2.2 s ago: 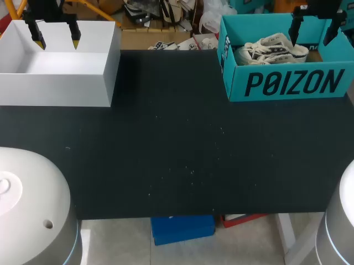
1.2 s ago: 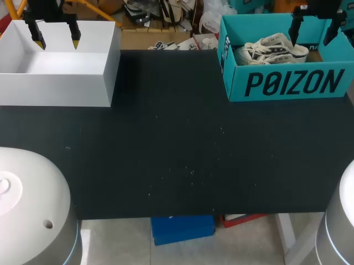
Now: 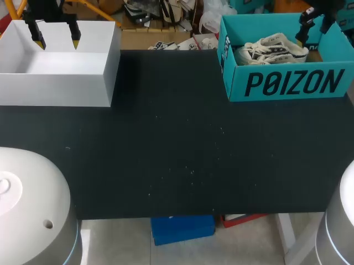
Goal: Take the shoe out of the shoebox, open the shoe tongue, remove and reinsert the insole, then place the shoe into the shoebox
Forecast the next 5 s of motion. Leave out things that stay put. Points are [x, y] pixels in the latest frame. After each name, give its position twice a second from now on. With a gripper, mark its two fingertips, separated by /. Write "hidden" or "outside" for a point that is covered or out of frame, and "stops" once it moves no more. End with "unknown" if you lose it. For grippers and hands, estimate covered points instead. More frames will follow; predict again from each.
black and white sneaker: [279, 71] [279, 71] [279, 71] [279, 71] [279, 71] [279, 71] [279, 71] [280, 70] [286, 62] [293, 44] [274, 34]
white and blue insole: hidden hidden hidden hidden hidden hidden hidden hidden [288, 65] [294, 48] [275, 38]
robot's right gripper: [300, 46]/[321, 33] [299, 54]/[306, 35] [296, 49]/[291, 30] [291, 44]/[288, 35] [286, 52]/[284, 44] [284, 63]/[282, 56] [280, 70]/[278, 64] [277, 69]/[276, 69] [283, 59]/[283, 59] [293, 34]/[293, 34] [274, 23]/[274, 22]

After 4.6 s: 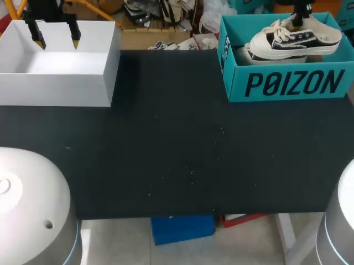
black and white sneaker: [295, 40] [269, 32] [217, 86] [183, 123] [170, 138] [167, 143] stops
white and blue insole: [296, 44] [270, 37] [218, 90] [184, 126] [171, 141] [168, 146] stops
robot's right gripper: [293, 31]/[293, 30] [263, 25]/[263, 25] [213, 79]/[213, 78] [181, 114]/[181, 113] [167, 130]/[167, 130] [163, 131]/[163, 119] [169, 126]/[165, 104] [190, 127]/[180, 105] [192, 128]/[182, 106] [192, 129]/[184, 106] [199, 146]/[194, 122]

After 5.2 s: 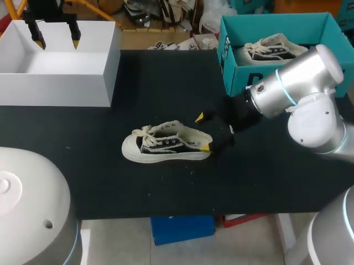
robot's left gripper: [45, 47]/[74, 47] [45, 47]/[74, 47] [45, 47]/[74, 47] [45, 47]/[74, 47] [60, 47]/[90, 50] [93, 63]/[124, 68] [94, 64]/[125, 68] [124, 88]/[155, 93] [147, 103]/[176, 111] [165, 114]/[192, 123] [167, 123]/[192, 133]
robot's right gripper: [200, 150]/[196, 126] [204, 152]/[201, 130] [200, 156]/[198, 135] [195, 156]/[193, 138] stops

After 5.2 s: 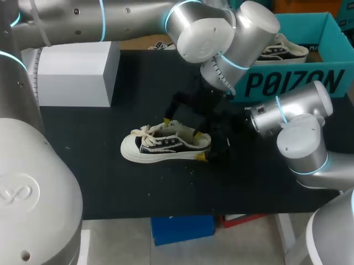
robot's left gripper: [166, 125]/[191, 135] [157, 132]/[183, 140] [153, 132]/[178, 140] [164, 133]/[177, 138] [170, 133]/[171, 134] [163, 119]/[163, 119] [146, 123]/[147, 124] [134, 132]/[135, 132] [127, 139]/[128, 139] [123, 136]/[134, 138] [127, 102]/[148, 112]

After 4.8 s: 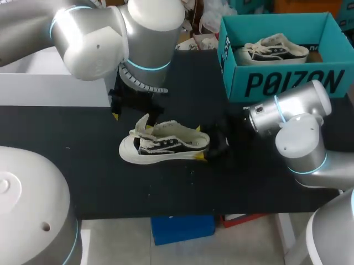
robot's left gripper: [120, 117]/[144, 126] [148, 107]/[156, 113] [159, 111]/[159, 111] [164, 117]/[164, 117] [172, 123]/[172, 123] [178, 132]/[178, 132] [180, 138]/[180, 138] [180, 145]/[180, 145] [179, 150]/[179, 150] [181, 153]/[181, 153] [181, 154]/[181, 154]

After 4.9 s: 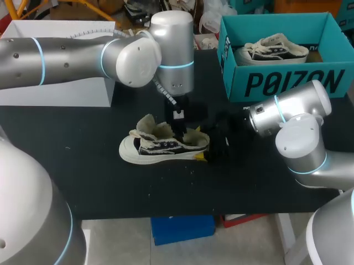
robot's left gripper: [180, 154]/[180, 154] [179, 151]/[180, 156] [175, 151]/[177, 157] [171, 149]/[173, 157] [169, 145]/[170, 153] [167, 143]/[169, 151] [167, 144]/[168, 151] [168, 149]/[168, 149] [167, 146]/[167, 146] [167, 143]/[167, 143] [176, 138]/[177, 144]

